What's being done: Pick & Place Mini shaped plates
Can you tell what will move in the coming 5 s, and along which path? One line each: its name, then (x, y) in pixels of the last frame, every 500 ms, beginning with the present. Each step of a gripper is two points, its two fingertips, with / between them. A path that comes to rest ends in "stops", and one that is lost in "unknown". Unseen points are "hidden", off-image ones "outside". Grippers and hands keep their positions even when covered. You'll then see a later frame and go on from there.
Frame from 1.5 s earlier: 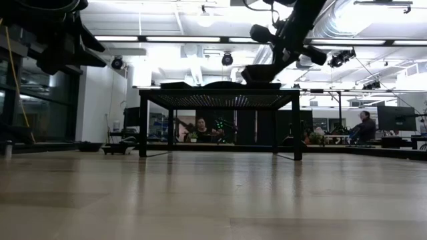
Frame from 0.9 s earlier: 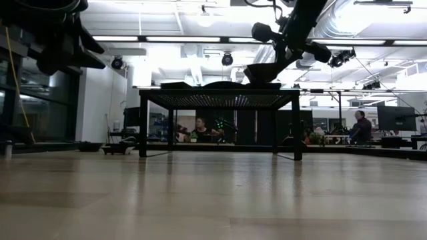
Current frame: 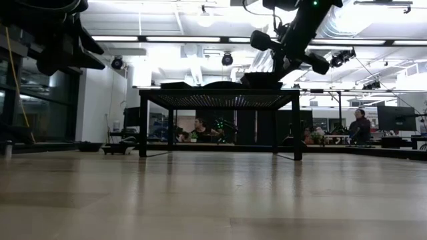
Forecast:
robot's left gripper: (105, 50)/(107, 64) (105, 50)/(107, 64) (105, 51)/(107, 64) (105, 51)/(107, 65) (104, 53)/(107, 64) (125, 53)/(127, 62) (140, 65)/(140, 68) (122, 82)/(125, 82) (113, 108)/(107, 109) (105, 122)/(96, 126) (101, 130)/(94, 136)
robot's right gripper: (272, 84)/(272, 84) (267, 83)/(271, 84) (268, 71)/(275, 74) (259, 46)/(264, 50) (249, 28)/(253, 32) (247, 24)/(251, 27) (237, 13)/(240, 18) (240, 8)/(243, 13) (231, 23)/(233, 27) stops

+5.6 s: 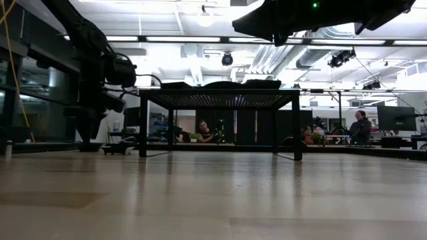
black oval mini dish: (89, 147) (89, 147) (89, 147) (89, 147) (88, 145) (95, 127) (105, 105) (100, 89) (110, 62) (133, 38) (152, 21)
robot's left gripper: (98, 134)/(92, 139) (98, 140)/(91, 145) (94, 142)/(90, 145) (92, 143)/(92, 143) (86, 141)/(85, 141) (94, 122)/(94, 122) (103, 102)/(103, 102) (95, 91)/(95, 91) (102, 66)/(102, 66) (124, 41)/(124, 41) (140, 22)/(140, 22)
robot's right gripper: (231, 25)/(233, 28) (231, 27)/(233, 30) (232, 30)/(234, 33) (232, 30)/(234, 33) (232, 33)/(234, 36) (232, 34)/(234, 37) (232, 30)/(234, 33) (232, 29)/(234, 33) (232, 29)/(234, 33) (231, 21)/(233, 26) (231, 2)/(236, 6)

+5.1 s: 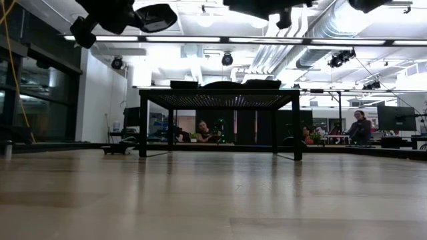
black oval mini dish: (155, 18) (163, 28) (166, 32) (166, 32) (166, 32) (166, 31) (165, 31) (165, 32) (163, 28) (163, 28) (176, 28)
robot's left gripper: (141, 24)/(141, 24) (149, 36)/(149, 36) (151, 36)/(151, 36) (151, 36)/(151, 36) (151, 36)/(151, 36) (151, 36)/(151, 36) (151, 36)/(151, 36) (151, 39)/(151, 39) (155, 36)/(150, 42) (159, 27)/(146, 42) (148, 10)/(136, 31)
robot's right gripper: (224, 2)/(229, 7) (191, 3)/(199, 9) (183, 8)/(198, 20) (178, 27)/(191, 39) (180, 29)/(188, 36) (181, 25)/(185, 29) (182, 26)/(182, 26) (181, 26)/(181, 26) (179, 24)/(179, 24) (181, 30)/(181, 30) (186, 34)/(186, 34)

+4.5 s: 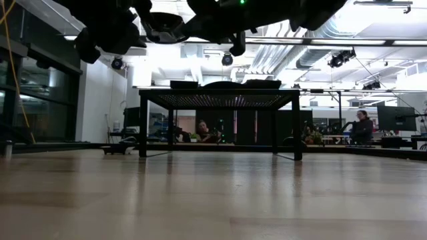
black oval mini dish: (163, 28) (176, 28) (199, 20) (220, 7) (215, 29) (216, 44) (217, 59) (218, 70) (220, 72) (223, 75) (222, 79)
robot's left gripper: (159, 27)/(146, 42) (148, 10)/(136, 31) (124, 6)/(120, 27) (114, 2)/(115, 18) (114, 11)/(113, 25) (111, 24)/(108, 37) (109, 34)/(107, 48) stops
robot's right gripper: (181, 30)/(181, 30) (186, 34)/(186, 34) (210, 20)/(210, 20) (223, 8)/(223, 8) (217, 26)/(217, 26) (221, 48)/(221, 48) (212, 58)/(212, 58) (213, 67)/(213, 67) (214, 68)/(214, 68) (216, 71)/(216, 71) (215, 74)/(215, 74)

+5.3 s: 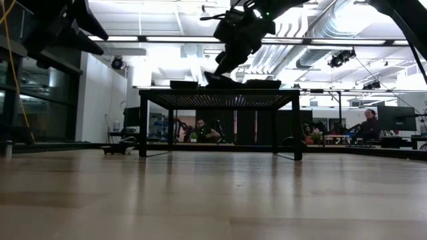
robot's left gripper: (109, 36)/(106, 50) (108, 39)/(104, 52) (108, 41)/(104, 54) (106, 45)/(102, 56) (107, 42)/(105, 52) (102, 65)/(103, 75) (119, 96)/(113, 101) (122, 119)/(115, 123) (116, 132)/(107, 138) (122, 129)/(115, 137) (121, 140)/(113, 148)
robot's right gripper: (216, 74)/(215, 74) (215, 73)/(213, 75) (219, 56)/(218, 59) (221, 30)/(221, 34) (200, 6)/(199, 12) (191, 14)/(193, 19) outside outside outside stops

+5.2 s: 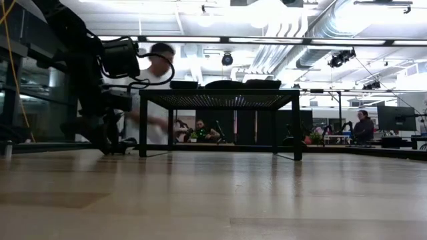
black footed mini dish: (115, 149) (115, 149) (115, 149) (115, 149) (114, 144) (112, 138) (120, 119) (134, 90) (148, 62) (166, 43) (180, 53)
robot's left gripper: (121, 139)/(114, 147) (119, 143)/(115, 148) (119, 146)/(115, 150) (119, 146)/(115, 150) (118, 147)/(117, 148) (113, 142)/(113, 142) (115, 112)/(115, 112) (123, 80)/(123, 80) (139, 60)/(139, 60) (160, 49)/(159, 49) (178, 59)/(178, 59)

